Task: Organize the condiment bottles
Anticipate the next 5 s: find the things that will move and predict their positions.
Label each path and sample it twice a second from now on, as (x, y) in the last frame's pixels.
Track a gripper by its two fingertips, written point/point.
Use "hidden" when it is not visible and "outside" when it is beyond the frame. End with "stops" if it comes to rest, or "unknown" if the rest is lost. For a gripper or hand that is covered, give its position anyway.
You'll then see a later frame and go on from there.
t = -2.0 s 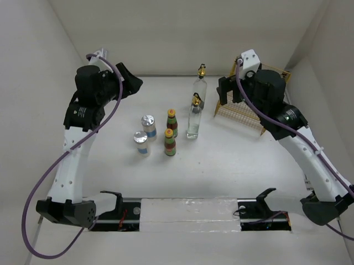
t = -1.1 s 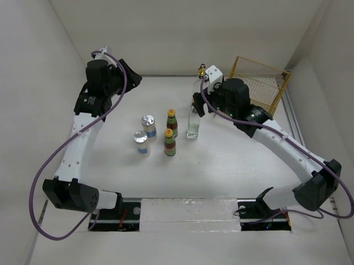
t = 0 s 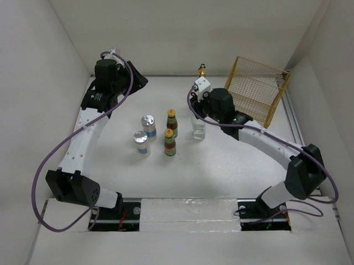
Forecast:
clear glass bottle with gold spout: (198, 118) (225, 75) (241, 58) (249, 50) (250, 49) (246, 65) (244, 72) stops
glass bottle with dark liquid: (199, 91) (199, 91) (199, 91) (199, 91) (199, 91) (199, 91) (199, 91) (199, 91) (199, 91) (199, 91) (215, 79)
robot's left gripper: (139, 84)/(147, 80) (145, 87)/(152, 84) (149, 89)/(157, 85) (149, 89)/(157, 85) (149, 88)/(156, 85) (149, 86)/(157, 83) (149, 85)/(157, 82) (150, 80)/(152, 79) (145, 73)/(153, 70) stops
robot's right gripper: (190, 107)/(195, 102) (223, 57)/(231, 53) (250, 25)/(258, 23) (254, 23)/(261, 21) (252, 26)/(258, 25) (243, 55)/(249, 54) (240, 57)/(255, 53) (251, 40)/(252, 40) (201, 78)/(214, 69) (194, 78)/(202, 72) (196, 72)/(202, 68)

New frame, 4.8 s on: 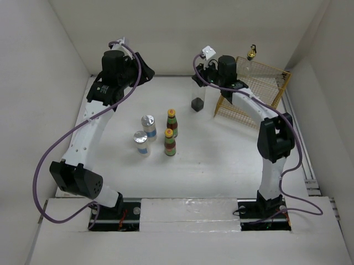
glass bottle with dark liquid: (199, 90) (237, 66) (272, 67) (283, 62) (280, 64) (275, 71) (270, 79) (267, 84) stops
robot's left gripper: (145, 75)/(153, 72) (144, 71)/(152, 69) (149, 73)/(157, 71) (151, 73)/(159, 71) (152, 74)/(160, 72) (152, 75)/(160, 73) (152, 79)/(160, 77) (153, 79)/(160, 77) (151, 74)/(156, 73) (140, 69)/(152, 66) (141, 73)/(153, 70)
robot's right gripper: (192, 77)/(197, 73) (225, 46)/(233, 42) (278, 37)/(288, 37) (292, 31)/(301, 32) (292, 30)/(301, 32) (288, 37)/(297, 39) (273, 68)/(281, 70) (271, 59)/(291, 63) (199, 89)/(214, 80) (167, 120)/(177, 107) (165, 121)/(172, 113)

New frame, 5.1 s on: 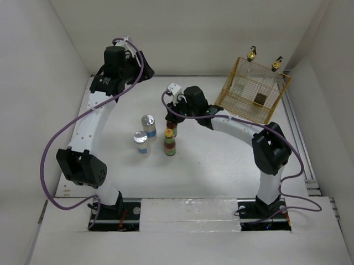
sauce bottle with yellow cap: (172, 124) (194, 101) (235, 70) (237, 83) (239, 95) (241, 96) (241, 96) (241, 96) (241, 96) hidden (241, 96)
sauce bottle with yellow cap: (170, 143) (170, 143) (170, 143) (170, 143) (170, 143) (170, 143) (170, 143) (170, 143) (170, 143) (189, 123) (225, 93)
robot's left gripper: (142, 75)/(153, 72) (149, 79)/(160, 76) (151, 81)/(162, 78) (151, 81)/(162, 78) (152, 86)/(162, 83) (152, 86)/(162, 84) (155, 80)/(157, 79) (150, 76)/(160, 74) (148, 77)/(159, 74) (149, 81)/(160, 78) (153, 82)/(163, 79)
robot's right gripper: (166, 118)/(170, 113) (190, 91)/(196, 87) (233, 55)/(241, 53) (241, 61)/(249, 60) (236, 84)/(244, 83) (231, 82)/(247, 79) (220, 84)/(221, 83) (174, 149)/(183, 131) (164, 141)/(172, 125) (164, 134)/(167, 127) (226, 75)/(234, 72)

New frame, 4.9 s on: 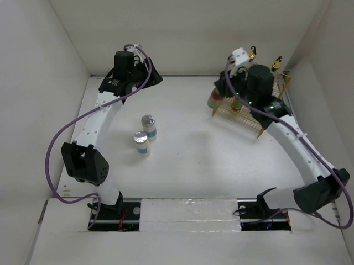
sauce bottle with yellow cap: (217, 94) (262, 85) (271, 85) (265, 100) (260, 103) hidden (259, 103) stops
shaker jar with blue label: (149, 128) (149, 128) (149, 128) (149, 128) (149, 128) (149, 128) (149, 128) (149, 128) (159, 120) (202, 94) (229, 86)
robot's left gripper: (152, 81)/(162, 78) (160, 83)/(169, 81) (160, 83)/(169, 80) (160, 83)/(169, 80) (159, 83)/(169, 81) (160, 80)/(166, 79) (140, 62)/(153, 58) (136, 59)/(150, 53) (141, 68)/(154, 62) (150, 81)/(163, 76) (151, 84)/(165, 80)
robot's right gripper: (214, 83)/(221, 79) (271, 62)/(280, 61) (273, 67)/(281, 67) (266, 84)/(274, 84) (257, 90)/(273, 90) (263, 75)/(265, 75) (164, 127)/(174, 112) (145, 131)/(151, 115) (144, 127)/(150, 117) (213, 74)/(225, 66) (227, 85)/(239, 80)

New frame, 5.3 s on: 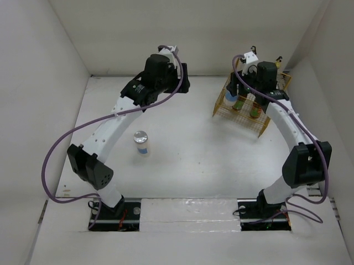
shaker jar with blue label: (232, 93) (231, 98) (229, 101) stops
shaker jar with blue label: (142, 144) (142, 144) (142, 144) (142, 144) (142, 144) (152, 138) (199, 117) (247, 101) (251, 107) (250, 112) (250, 112)
robot's left gripper: (172, 83)/(188, 84) (161, 83)/(178, 83) (158, 83)/(175, 82) (154, 50)/(165, 48) (146, 52)/(164, 49) (147, 61)/(164, 58) (154, 65)/(178, 64) (171, 83)/(192, 84) (173, 87)/(194, 89) (173, 88)/(194, 89) (170, 82)/(191, 82)
robot's right gripper: (227, 87)/(239, 82) (224, 96)/(236, 93) (222, 97)/(237, 93) (194, 93)/(196, 91) (144, 152)/(148, 134) (137, 145)/(140, 134) (204, 97)/(216, 89) (248, 95)/(261, 93) (248, 100)/(261, 100) (242, 106)/(260, 106) (247, 90)/(270, 87)

